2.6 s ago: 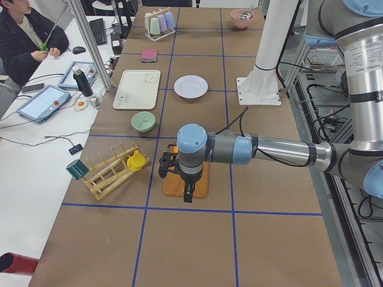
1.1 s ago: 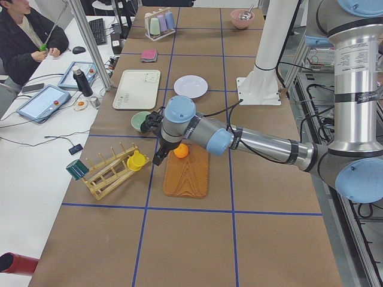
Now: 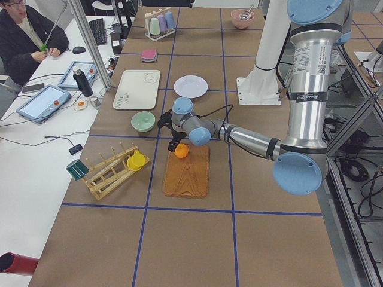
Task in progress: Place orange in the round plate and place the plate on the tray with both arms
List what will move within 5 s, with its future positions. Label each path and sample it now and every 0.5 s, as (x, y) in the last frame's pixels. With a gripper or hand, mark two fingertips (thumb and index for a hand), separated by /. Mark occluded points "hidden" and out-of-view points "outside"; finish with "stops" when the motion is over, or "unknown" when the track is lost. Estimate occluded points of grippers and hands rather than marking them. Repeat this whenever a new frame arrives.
orange: (181, 151) (181, 151) (180, 142) (178, 127) (177, 113) (182, 99) (187, 86) (190, 84) (193, 86) stops
robot's left gripper: (173, 151)/(182, 139) (175, 156)/(183, 144) (177, 157)/(186, 146) (178, 147)/(185, 137) (174, 111)/(179, 102) (182, 89)/(185, 81) (186, 88)/(188, 80) (191, 90)/(194, 83) (191, 88)/(194, 80) (173, 94)/(179, 85) (148, 122)/(159, 111)
robot's right gripper: (191, 8)/(188, 4) (191, 8)/(189, 4) (191, 8)/(189, 4) (191, 9)/(189, 4) (190, 9)/(189, 5) (187, 13)/(188, 10) (185, 16)/(188, 16) (184, 20)/(188, 22) (182, 24)/(186, 27) (181, 31)/(187, 35) (186, 44)/(192, 49)

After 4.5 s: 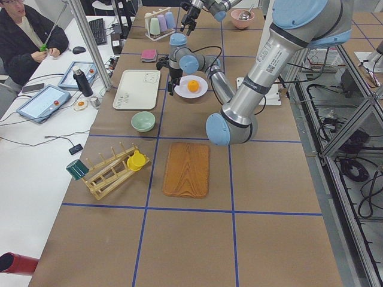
orange: (193, 86) (193, 86) (193, 86) (193, 86) (193, 86) (192, 86) (191, 86) (189, 86) (185, 84) (170, 80) (149, 76)
round white plate: (191, 87) (191, 87) (191, 87) (191, 87) (191, 87) (190, 87) (189, 87) (188, 87) (185, 85) (173, 81) (154, 76)
robot's left gripper: (171, 96)/(178, 87) (147, 124)/(158, 114) (146, 172)/(156, 156) (154, 194)/(164, 175) (157, 197)/(167, 177) (158, 198)/(168, 178) (158, 198)/(168, 178) (158, 198)/(168, 178) (158, 197)/(168, 178) stops
robot's right gripper: (181, 32)/(187, 36) (187, 45)/(193, 50) (196, 53)/(202, 59) (201, 61)/(207, 67) (201, 67)/(207, 73) (197, 74)/(203, 79) (196, 78)/(201, 81) (196, 80)/(197, 81) (192, 77)/(193, 78) (185, 66)/(185, 67) (165, 65)/(165, 66)

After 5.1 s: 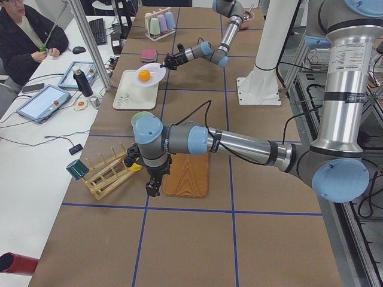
orange: (144, 75) (135, 81) stops
round white plate: (150, 75) (139, 80) (135, 83) stops
green-handled rod: (54, 27) (54, 27) (49, 26) (41, 25) (35, 23) (35, 24) (35, 24) (37, 24) (45, 24) stops
human hand on the left: (46, 51)/(48, 54) (46, 51)/(48, 54) (43, 50)/(46, 52) (39, 47)/(42, 49) (35, 46)/(40, 47) (36, 46)/(40, 47) (36, 47)/(40, 47) (37, 47)/(42, 47) (43, 47)/(48, 48) stops
robot's left gripper: (157, 194)/(167, 175) (157, 192)/(167, 173) (157, 192)/(167, 173) (159, 194)/(169, 175) (161, 195)/(170, 176) (164, 198)/(173, 178) (170, 203)/(178, 182) (175, 207)/(183, 186) (176, 207)/(183, 186) stops
robot's right gripper: (160, 67)/(160, 67) (145, 73)/(145, 73) (147, 70)/(153, 75) (155, 66)/(162, 65) (159, 44)/(163, 39) (168, 22)/(170, 16) (184, 9)/(184, 4) (195, 8)/(194, 3) stops

